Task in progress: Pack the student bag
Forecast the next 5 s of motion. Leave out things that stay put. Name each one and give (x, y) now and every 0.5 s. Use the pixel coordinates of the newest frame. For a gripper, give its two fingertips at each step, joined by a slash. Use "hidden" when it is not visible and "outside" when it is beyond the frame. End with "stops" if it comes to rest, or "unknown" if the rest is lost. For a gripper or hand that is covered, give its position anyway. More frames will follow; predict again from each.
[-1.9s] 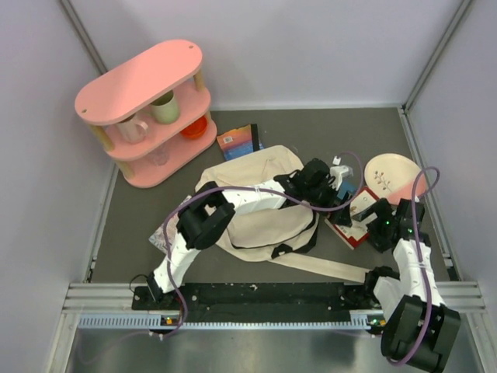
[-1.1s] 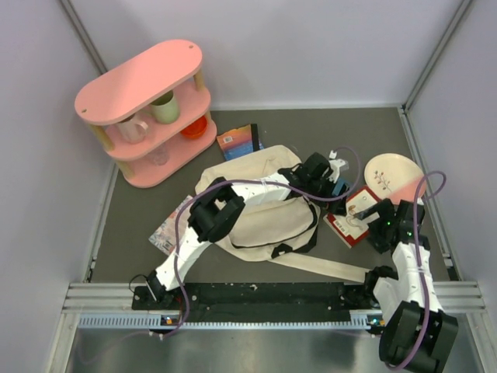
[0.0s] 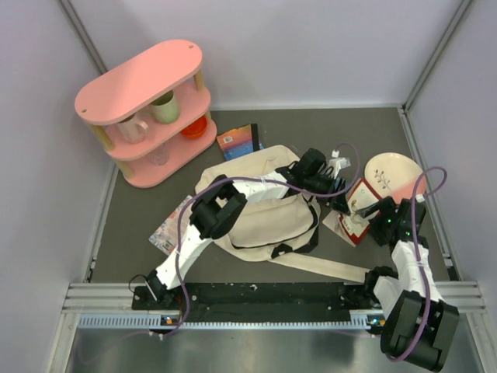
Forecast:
red-bordered book: (361, 211) (360, 213) (364, 179) (312, 187) (296, 218) (298, 218) (304, 217) (310, 211) (311, 191) (310, 192) (302, 188)
robot's left gripper: (344, 211)/(350, 214) (343, 215)/(343, 215) (345, 187)/(345, 187) (297, 193)/(297, 193) (266, 214)/(286, 218) (273, 225)/(292, 228) (285, 230)/(298, 232) (286, 231)/(302, 233) (276, 191)/(291, 192) (287, 195)/(298, 194) (290, 179)/(297, 179)
robot's right gripper: (358, 212)/(368, 230) (357, 212)/(368, 232) (372, 183)/(387, 205) (340, 183)/(351, 199) (313, 201)/(325, 216) (310, 217)/(320, 231) (307, 222)/(313, 231) (311, 223)/(312, 224) (313, 200)/(314, 201) (311, 201)/(312, 202) (305, 198)/(305, 199)

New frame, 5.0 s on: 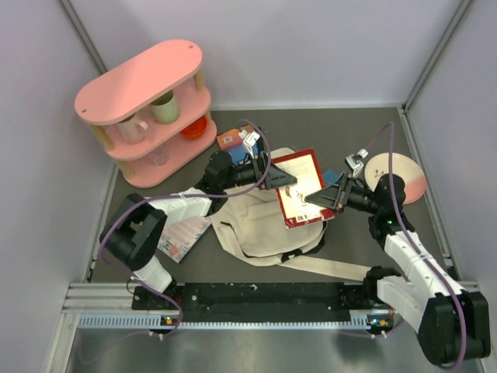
red-bordered book: (303, 188) (288, 183) (274, 177) (270, 176) (273, 177) (274, 178) (302, 180) (348, 184) (366, 191) (364, 193) (361, 193)
robot's left gripper: (290, 180)/(297, 179) (292, 180)/(293, 181) (260, 168)/(261, 168) (259, 167)/(260, 166) (264, 174)/(264, 173) (265, 170)/(266, 170) (258, 177)/(271, 173) (276, 212)/(294, 230) (284, 243)/(295, 267) (286, 238)/(293, 252) (288, 236)/(291, 241)
robot's right gripper: (305, 198)/(305, 199) (302, 197)/(304, 200) (309, 196)/(316, 204) (293, 196)/(299, 203) (286, 184)/(288, 188) (284, 185)/(284, 186) (296, 190)/(297, 190) (353, 194)/(355, 196) (364, 201)/(366, 203) (362, 202)/(363, 203) (359, 202)/(361, 204)

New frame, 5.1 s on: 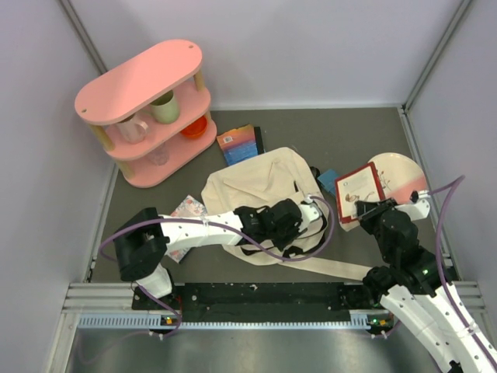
red-bordered book: (360, 193) (359, 194) (358, 194) (358, 194) (357, 195) (356, 196) (351, 197) (341, 196) (311, 219) (301, 210) (298, 200)
cream backpack: (266, 207) (266, 207) (266, 207) (266, 207) (266, 207) (266, 207) (266, 207) (271, 201) (276, 196) (279, 198) (281, 199)
robot's left gripper: (288, 236)/(291, 241) (283, 229)/(293, 243) (289, 230)/(295, 239) (290, 229)/(296, 238) (290, 233)/(292, 235) (286, 232)/(290, 236) (286, 222)/(286, 222) (285, 176)/(285, 176) (287, 166)/(287, 166) (296, 170)/(296, 170) (298, 166)/(298, 166)
robot's right gripper: (359, 202)/(361, 204) (357, 203)/(359, 205) (357, 204)/(359, 205) (357, 204)/(358, 205) (356, 204)/(357, 206) (355, 205)/(357, 207) (351, 207)/(353, 208) (346, 205)/(348, 206) (318, 227)/(319, 228) (304, 211)/(305, 212) (301, 202)/(302, 203)

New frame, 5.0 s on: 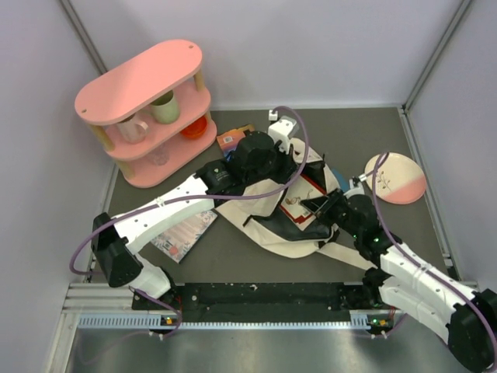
red-bordered book: (299, 200) (286, 195) (279, 194) (278, 194) (278, 197) (277, 196) (277, 196) (277, 198) (279, 202) (280, 205) hidden
cream backpack: (280, 199) (284, 199) (286, 198) (284, 199) (283, 200) (283, 200) (283, 200) (283, 202) (285, 205) (287, 208) (287, 208)
robot's left gripper: (298, 167)/(298, 167) (304, 169)/(304, 169) (305, 169)/(305, 169) (300, 173)/(300, 173) (297, 173)/(297, 173) (300, 175)/(300, 175) (301, 177)/(301, 177) (301, 178)/(301, 178) (302, 179)/(302, 179) (298, 190)/(306, 199) (221, 175)/(247, 178)
robot's right gripper: (302, 202)/(303, 203) (291, 197)/(292, 198) (278, 189)/(280, 191) (277, 192)/(285, 199) (288, 205)/(288, 206) (284, 198)/(285, 199) (272, 196)/(273, 196) (283, 190)/(298, 199) (302, 191)/(319, 197) (333, 193)/(350, 202) (316, 186)/(334, 193)

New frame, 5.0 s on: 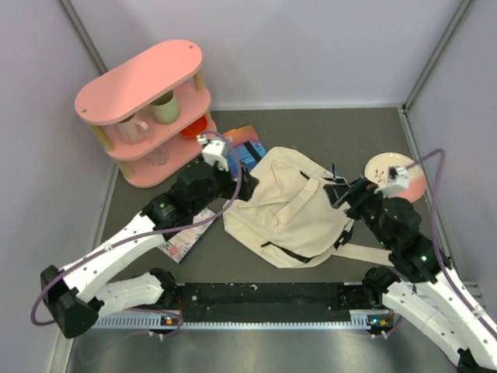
floral-cover book: (182, 228) (182, 228) (182, 228) (186, 225) (190, 221) (194, 217) (196, 217) (200, 216) (202, 215) (202, 215) (202, 201)
robot's left gripper: (232, 175)/(257, 181) (166, 196)/(191, 186) (160, 207)/(181, 193) (160, 213)/(180, 199) (171, 218)/(188, 203) (178, 216)/(192, 200) (176, 218)/(190, 205) (183, 220)/(192, 213) (187, 215)/(192, 211) (188, 216)/(194, 212) (191, 210)/(191, 210)
robot's right gripper: (326, 185)/(343, 192) (260, 212)/(277, 215) (210, 218)/(229, 223) (192, 229)/(212, 234) (190, 222)/(210, 227) (194, 196)/(213, 201) (197, 196)/(215, 199) (198, 199)/(215, 202) (198, 198)/(216, 201) stops

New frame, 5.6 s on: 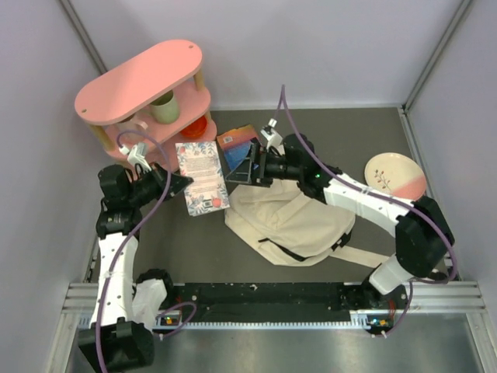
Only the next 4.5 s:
floral-cover book: (202, 178) (225, 179) (245, 181) (254, 188) (259, 197) (259, 207) (255, 200) (241, 187) (244, 183) (245, 183)
robot's left gripper: (192, 179)/(192, 179) (224, 182)/(224, 182) (234, 181)/(234, 181) (232, 179)/(239, 184) (238, 170)/(245, 177) (253, 179)/(254, 181) (245, 174)/(247, 175) (221, 172)/(223, 171) (226, 167)/(227, 166) (229, 170)/(232, 166)
robot's right gripper: (226, 179)/(239, 182) (240, 193)/(251, 191) (242, 193)/(250, 190) (253, 197)/(254, 196) (256, 206)/(257, 205) (257, 216)/(257, 215) (261, 199)/(272, 195) (275, 205)/(285, 207) (263, 202)/(269, 205) (259, 194)/(259, 194)

